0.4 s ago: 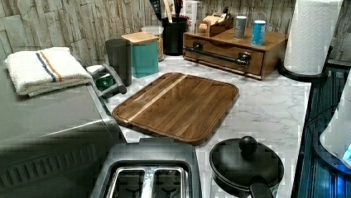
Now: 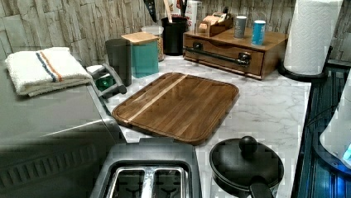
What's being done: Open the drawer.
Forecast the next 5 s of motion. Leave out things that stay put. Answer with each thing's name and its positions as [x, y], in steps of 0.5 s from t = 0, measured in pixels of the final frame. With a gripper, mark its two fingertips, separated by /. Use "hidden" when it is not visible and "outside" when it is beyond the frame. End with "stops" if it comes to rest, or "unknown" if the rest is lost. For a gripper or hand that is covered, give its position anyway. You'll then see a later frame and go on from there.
black robot gripper: [155, 22]/[183, 16] [160, 26]/[185, 22] [164, 30]/[188, 27] [172, 34]/[193, 30] [182, 37]/[200, 31] [191, 41]/[206, 32] [195, 53]/[210, 42] [198, 64]/[212, 52] [199, 70]/[213, 57] [198, 70]/[213, 58] [194, 71]/[210, 59]

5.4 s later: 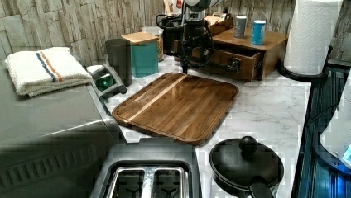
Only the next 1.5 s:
wooden drawer with black handle: [222, 56] [212, 62] [209, 64] [208, 65]
black robot gripper: [185, 74]/[202, 62] [173, 80]/[191, 67] [168, 83]/[187, 70] [165, 85]/[185, 72]

